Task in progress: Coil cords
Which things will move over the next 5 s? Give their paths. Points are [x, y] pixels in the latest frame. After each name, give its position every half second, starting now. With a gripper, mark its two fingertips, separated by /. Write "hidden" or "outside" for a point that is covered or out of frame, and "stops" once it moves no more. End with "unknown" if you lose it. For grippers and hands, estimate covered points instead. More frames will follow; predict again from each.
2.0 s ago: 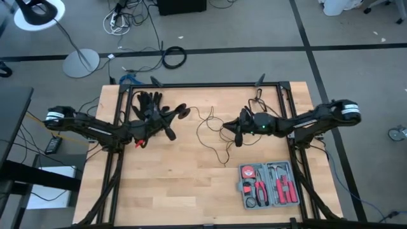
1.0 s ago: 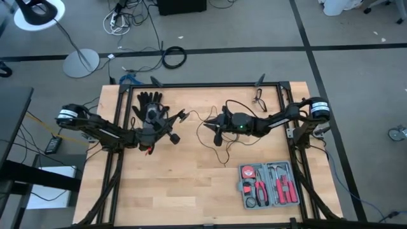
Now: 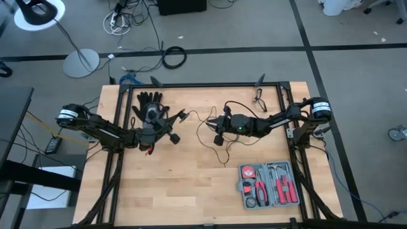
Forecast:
black spool: [182, 116] [184, 115] [185, 114] [185, 113] [185, 114] [186, 120] [187, 123] [188, 123] [188, 126] [186, 120] [179, 114]
robot's left gripper: [177, 116]/[177, 116] [180, 115]/[180, 115] [180, 115]/[180, 115] [179, 113]/[179, 113] [180, 114]/[180, 114] [181, 120]/[181, 120] [183, 122]/[183, 122] [183, 123]/[183, 123] [184, 125]/[184, 125] [181, 119]/[181, 119] [174, 114]/[174, 114]
robot's right gripper: [206, 123]/[207, 121] [207, 121]/[207, 121] [184, 130]/[184, 130] [184, 133]/[184, 133] [181, 141]/[181, 141] [180, 139]/[180, 139] [180, 132]/[180, 132] [184, 125]/[184, 125] [182, 124]/[182, 124] [199, 119]/[199, 119] [208, 124]/[208, 123]

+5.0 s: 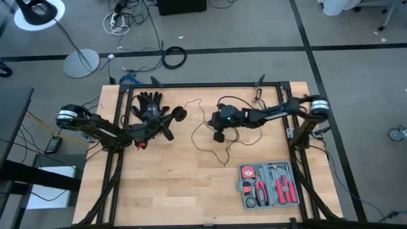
robot's left gripper: [174, 114]/[174, 114] [172, 110]/[172, 110] [172, 110]/[172, 110] [172, 109]/[172, 109] [171, 105]/[171, 105] [177, 110]/[177, 110] [178, 110]/[178, 110] [174, 109]/[174, 109] stops
robot's right gripper: [208, 124]/[208, 123] [222, 109]/[222, 108] [200, 104]/[203, 99] [196, 103]/[197, 101] [187, 120]/[187, 120] [178, 133]/[178, 133] [192, 131]/[192, 129] [208, 128]/[208, 128] [212, 115]/[212, 114] [195, 113]/[195, 112] [194, 112]/[195, 110]

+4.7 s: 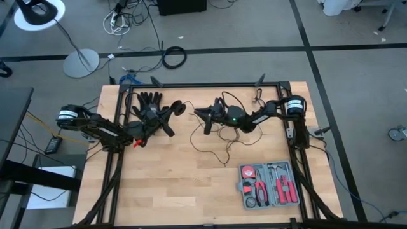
black spool: [178, 108] [178, 108] [178, 108] [182, 109] [183, 111] [184, 114] [184, 116] [184, 113] [184, 109] [184, 108] [187, 114]
robot's left gripper: [173, 108]/[173, 108] [173, 108]/[173, 108] [173, 108]/[173, 108] [178, 109]/[178, 109] [178, 112]/[178, 112] [181, 116]/[181, 116] [180, 116]/[180, 116] [180, 114]/[180, 114] [180, 109]/[180, 109] [180, 108]/[180, 108] [182, 113]/[182, 113]
robot's right gripper: [194, 112]/[195, 110] [194, 112]/[194, 111] [183, 120]/[183, 120] [178, 129]/[178, 129] [179, 127]/[179, 127] [177, 126]/[177, 126] [182, 121]/[182, 121] [185, 124]/[185, 124] [185, 124]/[185, 124] [179, 126]/[179, 126] [178, 122]/[178, 122]

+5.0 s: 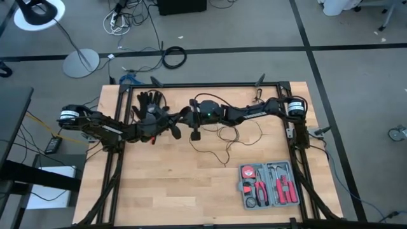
black spool: [187, 114] [186, 114] [185, 113] [184, 109] [184, 108] [184, 108] [185, 107] [183, 104] [180, 101] [174, 104] [172, 107]
robot's left gripper: [182, 113]/[182, 113] [181, 114]/[181, 114] [181, 113]/[181, 113] [179, 109]/[179, 109] [179, 108]/[179, 108] [179, 108]/[179, 108] [179, 108]/[179, 108] [179, 104]/[179, 104] [175, 101]/[175, 101] [168, 106]/[168, 106] [167, 109]/[167, 109]
robot's right gripper: [178, 122]/[178, 122] [185, 116]/[185, 116] [204, 108]/[204, 108] [213, 118]/[213, 118] [193, 116]/[194, 113] [193, 114]/[195, 110] [193, 112]/[193, 112] [180, 123]/[180, 123] [182, 131]/[182, 130] [184, 135]/[184, 134] [206, 120]/[206, 120]

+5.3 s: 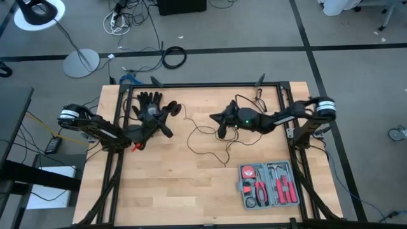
black spool: [174, 108] [173, 107] [172, 106] [173, 106] [173, 106] [176, 105] [184, 106] [184, 112] [184, 111] [182, 110] [177, 108]
robot's left gripper: [169, 110]/[169, 110] [168, 108]/[168, 108] [168, 107]/[168, 107] [168, 108]/[168, 108] [168, 108]/[168, 108] [171, 106]/[171, 106] [178, 107]/[178, 107] [179, 112]/[179, 112] [181, 115]/[181, 115] [175, 109]/[175, 109] [171, 108]/[171, 108]
robot's right gripper: [210, 116]/[210, 116] [190, 117]/[191, 115] [185, 118]/[186, 114] [186, 115]/[186, 115] [186, 117]/[187, 114] [186, 115]/[186, 115] [178, 123]/[178, 123] [182, 119]/[182, 119] [193, 109]/[193, 109] [202, 122]/[202, 121] [198, 120]/[199, 119]

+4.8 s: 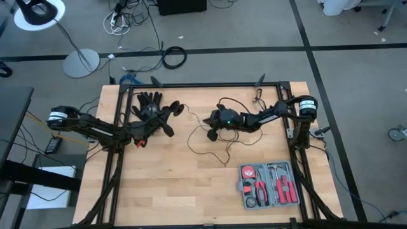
black spool: [177, 108] [176, 108] [176, 107] [176, 109] [176, 112] [176, 115] [178, 116] [180, 117] [173, 115] [172, 115] [176, 114]
robot's left gripper: [171, 109]/[171, 109] [171, 108]/[171, 108] [171, 108]/[171, 108] [171, 108]/[171, 108] [170, 107]/[170, 107] [170, 113]/[170, 113] [173, 119]/[173, 119] [176, 118]/[176, 118] [168, 113]/[168, 113] [167, 112]/[167, 112] [171, 111]/[171, 111]
robot's right gripper: [202, 120]/[202, 120] [193, 116]/[195, 113] [193, 114]/[194, 111] [193, 118]/[193, 118] [176, 133]/[176, 133] [175, 132]/[175, 132] [180, 122]/[180, 122] [191, 114]/[191, 114] [193, 127]/[193, 125] [204, 118]/[204, 116] [188, 127]/[189, 125]

